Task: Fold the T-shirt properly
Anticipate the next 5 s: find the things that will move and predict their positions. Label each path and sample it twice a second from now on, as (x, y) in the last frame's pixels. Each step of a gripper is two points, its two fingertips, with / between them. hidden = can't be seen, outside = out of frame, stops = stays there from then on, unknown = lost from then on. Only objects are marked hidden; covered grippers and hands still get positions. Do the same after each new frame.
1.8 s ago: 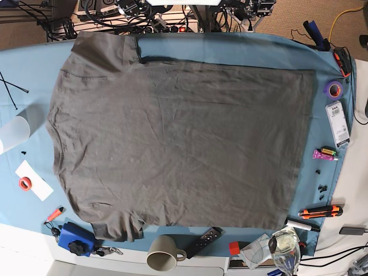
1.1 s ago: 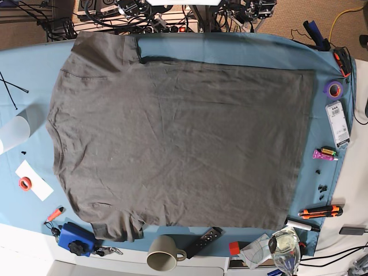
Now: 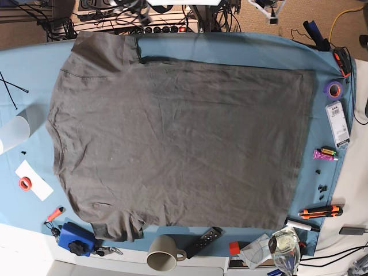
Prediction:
robot's left gripper: (258, 8)/(257, 8) (268, 5)/(268, 5) (269, 5)/(269, 5) (269, 7)/(269, 7) (273, 6)/(273, 6) (276, 6)/(275, 6) (276, 6)/(276, 6) (276, 6)/(275, 6) (276, 9)/(276, 9) (276, 9)/(275, 9) (275, 6)/(275, 6)
robot's right gripper: outside outside outside (60, 7)/(48, 9) (73, 11)/(60, 14) (64, 17)/(57, 16) (66, 31)/(61, 29) (81, 34)/(75, 33) (91, 34)/(84, 33) (97, 35)/(92, 34) (96, 38)/(95, 38)

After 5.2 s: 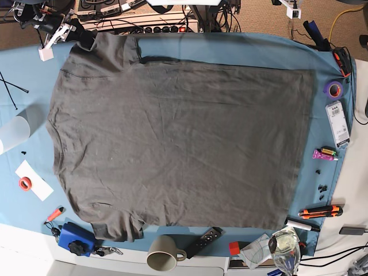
grey T-shirt: (174, 141) (174, 141) (174, 141) (174, 141) (174, 141) (174, 141) (174, 141) (174, 141) (174, 141) (177, 137) (179, 123)
robot's left gripper: (275, 5)/(275, 5) (282, 1)/(282, 1) (301, 29)/(300, 29) (317, 68)/(307, 67) (321, 77)/(307, 78) (315, 81)/(303, 83) (311, 84)/(307, 85) (307, 80)/(296, 80) (298, 85)/(292, 85) (302, 78)/(300, 78) (302, 52)/(300, 52)
robot's right gripper: (96, 37)/(96, 37) (90, 37)/(90, 37) (90, 34)/(90, 34) (101, 31)/(101, 31) (101, 31)/(101, 31) (101, 31)/(101, 31) (101, 31)/(101, 31) (101, 31)/(101, 31) (101, 31)/(101, 31) (70, 42)/(70, 42) (63, 31)/(63, 31)

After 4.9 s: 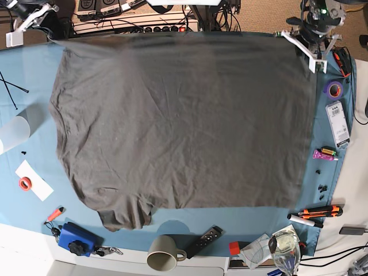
grey T-shirt: (179, 123) (179, 122) (179, 122) (178, 128) (178, 135) (177, 141) (176, 144) (175, 147) (175, 149) stops
robot's left gripper: (301, 55)/(299, 55) (305, 53)/(304, 53) (308, 68)/(307, 68) (309, 87)/(308, 87) (308, 98)/(306, 98) (308, 112)/(306, 112) (306, 127)/(304, 127) (305, 140)/(304, 140) (303, 149)/(301, 149) (305, 150)/(292, 151) (314, 150)/(299, 152)
robot's right gripper: (66, 31)/(65, 32) (62, 36)/(61, 36) (60, 48)/(59, 48) (67, 57)/(67, 57) (68, 76)/(67, 76) (65, 92)/(65, 92) (70, 106)/(69, 106) (77, 122)/(76, 122) (77, 133)/(76, 133) (80, 134)/(74, 133) (64, 143)/(58, 143)

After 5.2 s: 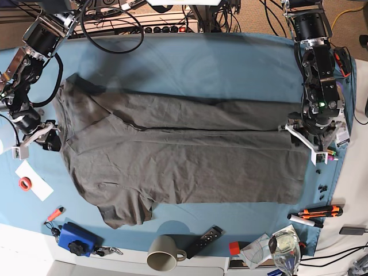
grey T-shirt: (174, 151) (174, 151) (174, 151) (174, 151) (174, 151) (174, 151) (174, 151) (174, 151) (175, 149) (173, 138) (172, 121)
robot's left gripper: (314, 146)/(297, 147) (322, 125)/(307, 128) (316, 119)/(302, 122) (312, 120)/(298, 123) (311, 120)/(297, 123) (311, 120)/(297, 123) (311, 120)/(297, 123) (310, 120)/(299, 122) (304, 117)/(303, 117) (303, 106)/(302, 106) (311, 91)/(310, 91)
robot's right gripper: (61, 144)/(56, 144) (51, 139)/(46, 138) (39, 128)/(35, 126) (45, 113)/(40, 111) (63, 99)/(57, 97) (63, 102)/(57, 100) (60, 96)/(55, 94) (63, 98)/(62, 98) (60, 86)/(59, 86) (51, 76)/(50, 76) (38, 67)/(38, 67)

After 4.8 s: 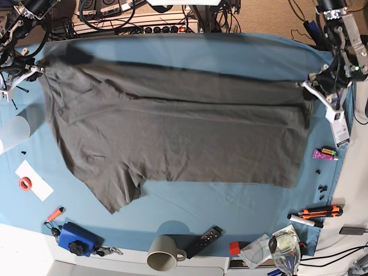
grey T-shirt: (171, 126) (174, 112) (175, 110) (175, 110) (175, 110) (175, 110) (175, 110) (176, 109) (178, 108) (179, 105) (179, 104)
robot's left gripper: (308, 98)/(307, 98) (317, 77)/(316, 77) (317, 74)/(316, 74) (326, 75)/(315, 74) (334, 105)/(322, 103) (334, 103)/(321, 101) (334, 103)/(322, 101) (331, 102)/(319, 100) (330, 102)/(318, 100) (327, 101)/(315, 100) (327, 98)/(314, 97)
robot's right gripper: (37, 71)/(36, 71) (39, 63)/(39, 63) (39, 63)/(39, 63) (40, 70)/(36, 69) (22, 108)/(18, 108) (36, 143)/(26, 143) (65, 156)/(56, 155) (92, 143)/(91, 143) (86, 124)/(85, 124) (79, 110)/(78, 111) (80, 111)/(72, 115)

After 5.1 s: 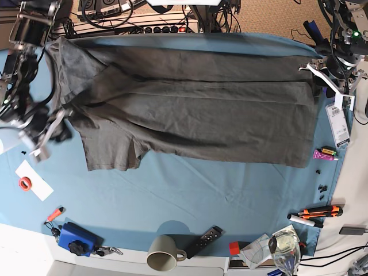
robot's left gripper: (327, 98)/(314, 97) (327, 98)/(315, 97) (327, 98)/(315, 97) (329, 106)/(317, 105) (333, 137)/(316, 136) (305, 167)/(289, 165) (308, 163)/(293, 163) (298, 160)/(292, 160) (294, 158)/(293, 158) (284, 150)/(283, 150) (289, 150)/(288, 150)
robot's right gripper: (74, 126)/(66, 130) (63, 150)/(51, 151) (83, 152)/(73, 150) (97, 150)/(86, 149) (97, 149)/(86, 148) (97, 149)/(86, 148) (97, 149)/(86, 148) (95, 148)/(90, 147) (91, 157)/(90, 157) (91, 163)/(90, 163) (82, 172)/(82, 172)

